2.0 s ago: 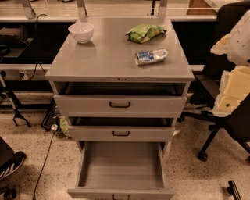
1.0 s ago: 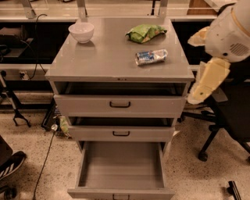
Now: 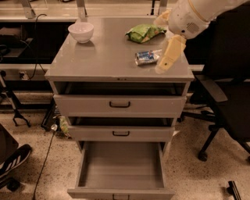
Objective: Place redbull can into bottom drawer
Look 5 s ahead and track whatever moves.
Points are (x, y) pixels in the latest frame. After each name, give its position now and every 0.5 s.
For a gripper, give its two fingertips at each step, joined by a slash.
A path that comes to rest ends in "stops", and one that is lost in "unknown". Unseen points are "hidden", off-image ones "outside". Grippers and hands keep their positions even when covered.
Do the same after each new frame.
blue and silver Red Bull can: (151, 57) (151, 57) (151, 57) (151, 57) (151, 57) (151, 57) (151, 57) (151, 57) (151, 57) (150, 56) (145, 54)
white gripper with yellow fingers: (159, 71)/(155, 23) (152, 73)/(147, 28) (146, 71)/(140, 29) (148, 70)/(142, 31) (150, 70)/(144, 33) (152, 70)/(147, 35) (157, 71)/(153, 39) (157, 70)/(153, 45) (156, 66)/(153, 49) (155, 61)/(153, 50) (149, 59)/(148, 49)

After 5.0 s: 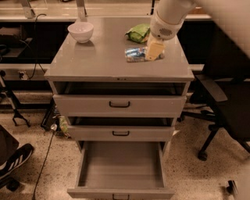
blue and silver Red Bull can: (145, 54) (137, 64) (137, 78) (138, 95) (137, 106) (137, 117) (135, 127) (135, 133) (136, 139) (133, 145) (131, 150)
white gripper with yellow fingers: (149, 59)/(148, 49) (143, 69)/(142, 58) (143, 84)/(142, 72) (143, 102)/(143, 90) (142, 113)/(142, 101) (141, 123)/(141, 112) (139, 133)/(139, 121) (140, 139)/(139, 128) (140, 145)/(139, 134) (136, 151)/(137, 141) (135, 155)/(136, 146)

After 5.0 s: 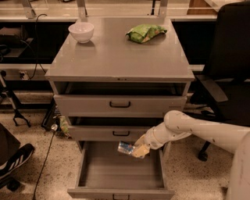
blue and silver Red Bull can: (131, 150) (130, 153) (129, 156) (129, 158) (131, 161) (130, 162) (130, 165) (131, 167) (132, 169) (132, 171) (131, 173)
white gripper with yellow fingers: (135, 155)/(136, 146) (134, 158)/(135, 149) (133, 161)/(134, 152) (133, 163)/(134, 153) (134, 166)/(134, 157) (133, 167)/(134, 158) (134, 171)/(134, 161) (135, 173)/(136, 164) (136, 175)/(137, 166) (135, 177)/(136, 168) (134, 179)/(136, 169)

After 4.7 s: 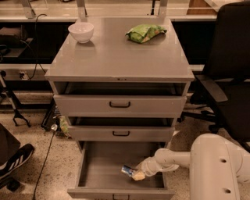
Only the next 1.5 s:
white gripper with yellow fingers: (134, 179)/(136, 169) (134, 179)/(135, 170) (132, 183)/(137, 166) (130, 186)/(138, 163)

